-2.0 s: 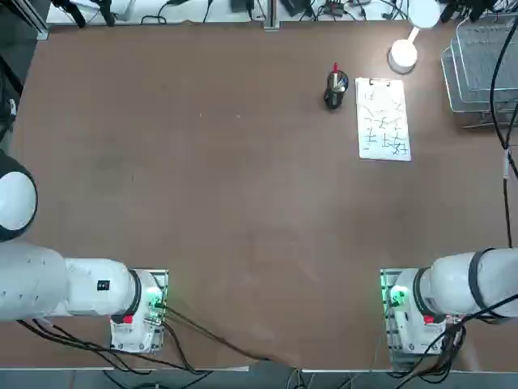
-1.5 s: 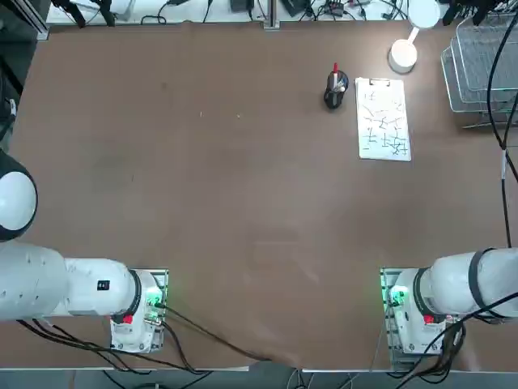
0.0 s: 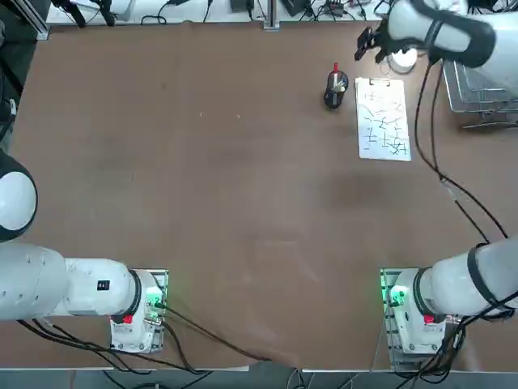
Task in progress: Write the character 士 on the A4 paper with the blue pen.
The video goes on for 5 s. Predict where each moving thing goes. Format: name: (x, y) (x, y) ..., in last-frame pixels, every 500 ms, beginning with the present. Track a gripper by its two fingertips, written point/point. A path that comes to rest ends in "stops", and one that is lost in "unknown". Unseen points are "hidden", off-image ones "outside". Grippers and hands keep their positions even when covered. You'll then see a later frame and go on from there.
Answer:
right gripper: (356, 60)/(377, 62) (346, 71)/(365, 74) (337, 81)/(354, 84) (334, 83)/(349, 86) (334, 83)/(348, 85) (333, 81)/(346, 84) (332, 82)/(345, 85) stops

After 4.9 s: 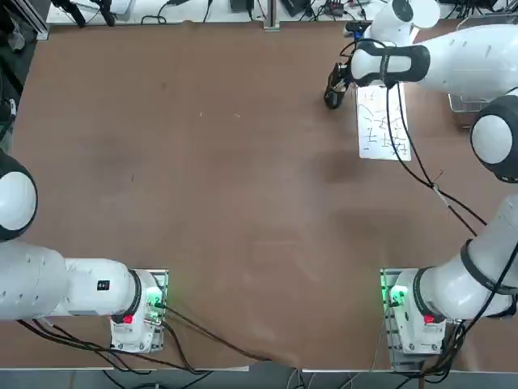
blue pen: (338, 88) (338, 88) (338, 88) (338, 87) (338, 85) (339, 81) (344, 73) (359, 70) (376, 78) (393, 88) (398, 88)
right gripper: (332, 86)/(343, 88) (334, 86)/(341, 88) (335, 86)/(341, 88) (335, 84)/(341, 86) (336, 82)/(341, 84) (336, 77)/(342, 79) (342, 69)/(348, 71) (358, 66)/(365, 68) (375, 73)/(382, 75) (392, 83)/(399, 84) (396, 82)/(403, 84)

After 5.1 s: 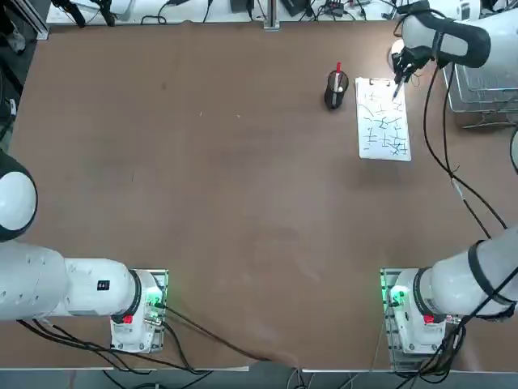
blue pen: (398, 88) (403, 90) (402, 92) (401, 99) stops
right gripper: (397, 82)/(404, 83) (401, 86)/(408, 87) (400, 89)/(407, 90) (398, 96)/(405, 96) stops

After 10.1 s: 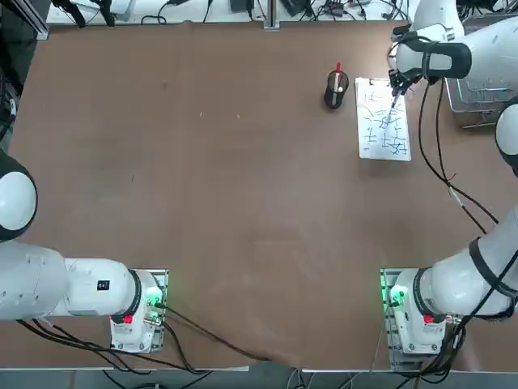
blue pen: (397, 96) (395, 96) (394, 96) (394, 96) (395, 92) (398, 88) (402, 85) (405, 84) (405, 85) (403, 89) (402, 92)
right gripper: (395, 94)/(401, 95) (393, 94)/(400, 95) (392, 94)/(399, 95) (391, 94)/(399, 94) (393, 89)/(399, 90) (396, 85)/(402, 85) (401, 85)/(405, 83) (404, 84)/(408, 81) (405, 86)/(406, 82) (405, 89)/(404, 84) (405, 92)/(404, 87)

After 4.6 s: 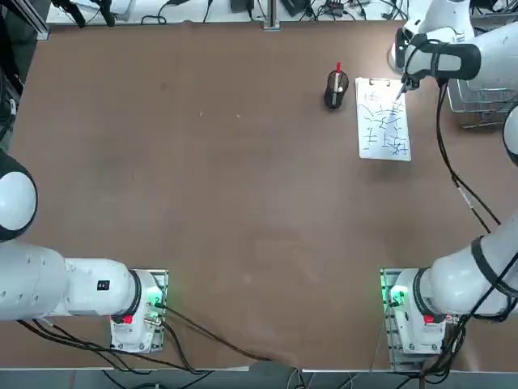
blue pen: (402, 90) (402, 92) (403, 94) (403, 98) (403, 100) (402, 101) (402, 101) (402, 101) (402, 101) (402, 96) (405, 81)
right gripper: (405, 90)/(404, 85) (405, 93)/(404, 88) (405, 95)/(405, 89) (405, 99)/(405, 93) (405, 102)/(404, 96) (405, 103)/(404, 97) (405, 103)/(404, 97) (405, 103)/(404, 97) (405, 103)/(404, 97) (405, 98)/(404, 92) (408, 82)/(407, 77)

